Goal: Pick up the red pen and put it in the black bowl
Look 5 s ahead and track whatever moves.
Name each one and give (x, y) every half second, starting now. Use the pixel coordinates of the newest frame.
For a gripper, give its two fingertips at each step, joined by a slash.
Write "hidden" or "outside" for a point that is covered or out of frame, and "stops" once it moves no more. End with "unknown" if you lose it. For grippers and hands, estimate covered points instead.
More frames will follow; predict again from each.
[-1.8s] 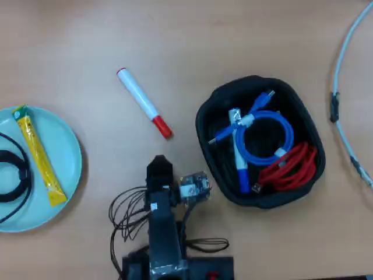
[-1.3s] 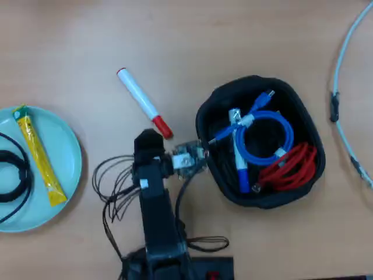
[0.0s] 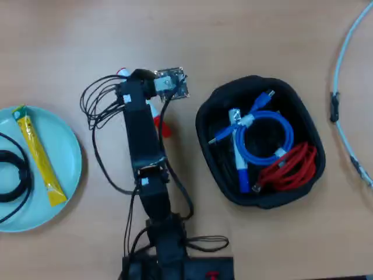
white marker pen with red cap: (145, 103) (145, 103) (145, 103) (145, 103) (144, 103) (137, 104) (134, 105) (134, 110) (142, 111) (166, 112) (193, 114)
black robot gripper: (138, 95)/(147, 93) (133, 103)/(150, 99) (129, 106)/(149, 99) (129, 106)/(148, 99) (129, 106)/(146, 99) (128, 105)/(141, 100) (128, 106)/(138, 102) (129, 110)/(138, 106) (135, 111)/(146, 108) (157, 112)/(169, 109) (185, 115)/(195, 112)

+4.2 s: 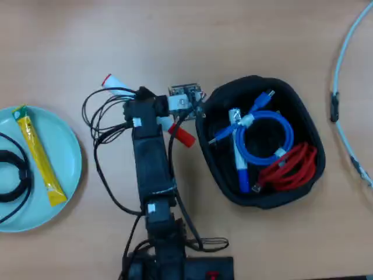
white marker pen with red cap: (149, 111) (177, 113) (204, 115) (232, 117) (252, 125) (252, 129) (250, 127) (256, 124) stops
black robot gripper: (141, 111)/(153, 108) (168, 113)/(179, 110) (195, 116)/(206, 113) (223, 118)/(233, 115) (244, 125)/(254, 122) (243, 128)/(253, 125) (240, 123)/(257, 127) (237, 119)/(255, 125) (215, 121)/(227, 126) (195, 128)/(202, 130) (186, 137)/(191, 137)

